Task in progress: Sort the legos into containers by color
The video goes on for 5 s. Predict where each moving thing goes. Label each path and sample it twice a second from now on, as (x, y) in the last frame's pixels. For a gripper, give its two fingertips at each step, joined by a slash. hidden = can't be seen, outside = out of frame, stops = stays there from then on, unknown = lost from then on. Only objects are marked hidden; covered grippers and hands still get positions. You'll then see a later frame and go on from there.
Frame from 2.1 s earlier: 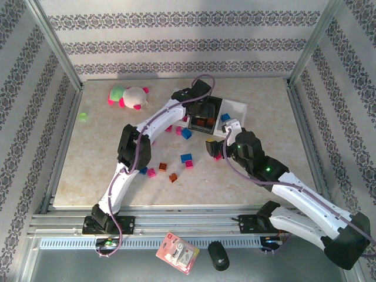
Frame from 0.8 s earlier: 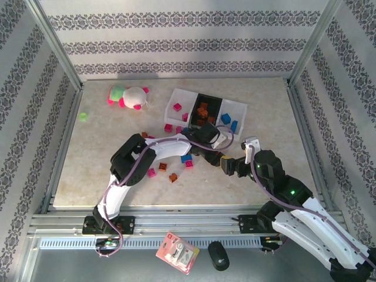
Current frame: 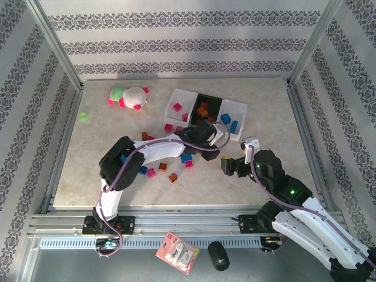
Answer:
robot's left gripper: (212, 149)/(216, 153) (189, 120)/(194, 123) (181, 106)/(186, 108) (171, 106)/(188, 113) (148, 129)/(168, 136) (154, 155)/(171, 166) (157, 156)/(174, 168) (158, 155)/(174, 167) (161, 153)/(177, 166) (176, 146)/(190, 160) (173, 143)/(189, 156)
robot's right gripper: (223, 157)/(243, 151) (210, 152)/(229, 145) (207, 150)/(226, 142) (204, 149)/(223, 141) (187, 141)/(203, 135) (180, 134)/(194, 130) (178, 133)/(189, 129) (182, 133)/(187, 132) (187, 126)/(192, 125) (227, 114)/(232, 115) (224, 115)/(239, 116)

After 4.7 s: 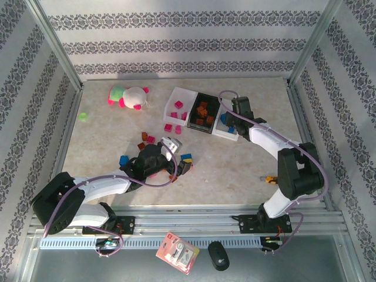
blue lego brick: (186, 158) (186, 158) (186, 158) (186, 158) hidden hidden hidden hidden hidden (226, 116) (226, 116)
robot's left gripper: (176, 146)/(190, 160) (168, 144)/(184, 158) (155, 154)/(171, 168) (156, 156)/(171, 171) (157, 157)/(172, 173) (165, 157)/(179, 173) (174, 153)/(187, 169) (177, 151)/(190, 167) (186, 153)/(195, 166) (190, 162)/(192, 166) (189, 147)/(192, 151)
robot's right gripper: (229, 117)/(236, 118) (214, 117)/(229, 117) (188, 149)/(204, 147) (180, 156)/(195, 153) (182, 159)/(190, 157) (195, 131)/(203, 131) (222, 119)/(231, 120) (219, 112)/(234, 114) (222, 123)/(239, 123) (224, 126)/(241, 126) (213, 130)/(229, 129)

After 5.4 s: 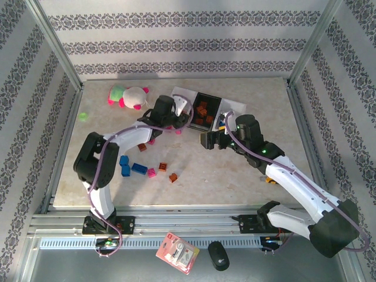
orange lego brick: (173, 177) (173, 177) (173, 177) (173, 177) hidden hidden hidden hidden (200, 117) hidden (200, 117)
robot's left gripper: (182, 113)/(186, 116) (178, 101)/(184, 103) (169, 96)/(186, 102) (149, 118)/(168, 123) (136, 132)/(155, 134) (136, 133)/(155, 134) (143, 135)/(161, 138) (160, 143)/(176, 154) (155, 141)/(173, 149) (139, 144)/(160, 146) (112, 151)/(131, 141)
robot's right gripper: (202, 135)/(219, 130) (199, 135)/(216, 130) (188, 146)/(205, 138) (166, 176)/(181, 163) (165, 183)/(177, 174) (170, 181)/(175, 178) (179, 157)/(183, 155) (197, 117)/(202, 116) (199, 110)/(210, 109) (185, 119)/(202, 113) (155, 160)/(165, 145)

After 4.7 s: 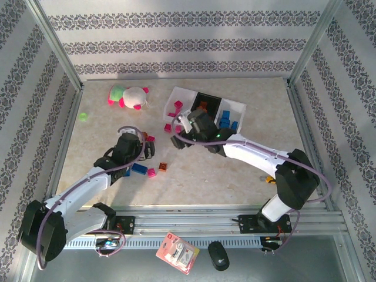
long blue lego brick: (139, 169) (139, 169) (139, 169) hidden hidden hidden hidden hidden hidden (234, 115) (234, 115)
robot's left gripper: (129, 147)/(149, 145) (105, 154)/(122, 141) (102, 155)/(117, 140) (103, 155)/(118, 141) (118, 147)/(136, 139) (147, 137)/(166, 142) (172, 136)/(188, 148) (169, 132)/(186, 143) (146, 151)/(167, 154) (140, 173)/(157, 174) (145, 174)/(157, 174)
robot's right gripper: (174, 137)/(189, 127) (143, 171)/(150, 156) (134, 174)/(139, 164) (138, 170)/(140, 165) (161, 147)/(164, 142) (214, 117)/(220, 116) (234, 113)/(240, 114) (228, 111)/(241, 112) (202, 125)/(219, 118) (185, 155)/(199, 144) (180, 164)/(193, 151)

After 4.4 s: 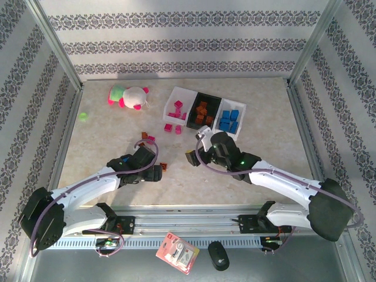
robot's left gripper: (140, 171)/(158, 172) (144, 174)/(156, 175) (149, 173)/(156, 174) (149, 171)/(156, 171) (159, 136)/(166, 136) (172, 104)/(178, 105) (171, 99)/(187, 101) (160, 114)/(178, 115) (171, 128)/(182, 129) (175, 127)/(183, 128) (176, 128)/(181, 129)
robot's right gripper: (188, 151)/(203, 141) (180, 162)/(193, 150) (180, 165)/(192, 152) (181, 165)/(193, 152) (182, 162)/(194, 149) (186, 158)/(199, 145) (187, 158)/(200, 146) (186, 159)/(199, 147) stops

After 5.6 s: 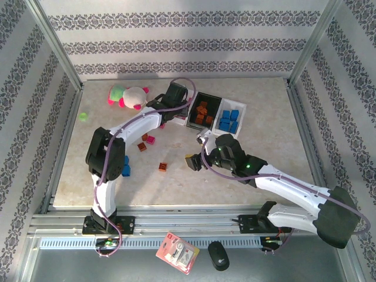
pink lego brick: (161, 124) (161, 124) (161, 124) hidden hidden hidden hidden hidden (181, 107) stops
robot's left gripper: (178, 106)/(183, 107) (182, 98)/(188, 100) (171, 98)/(188, 102) (152, 109)/(170, 113) (153, 122)/(166, 124) (157, 123)/(162, 124) (152, 119)/(158, 120) (168, 99)/(173, 100) (173, 98)/(182, 100) (159, 95)/(179, 98) (137, 122)/(158, 124)
robot's right gripper: (187, 156)/(200, 144) (192, 146)/(208, 136) (186, 147)/(201, 136) (180, 148)/(194, 136) (180, 149)/(194, 137) (179, 149)/(194, 137) (180, 148)/(194, 136) (180, 147)/(194, 135) (181, 145)/(196, 133) (178, 151)/(192, 138) (166, 166)/(175, 150)

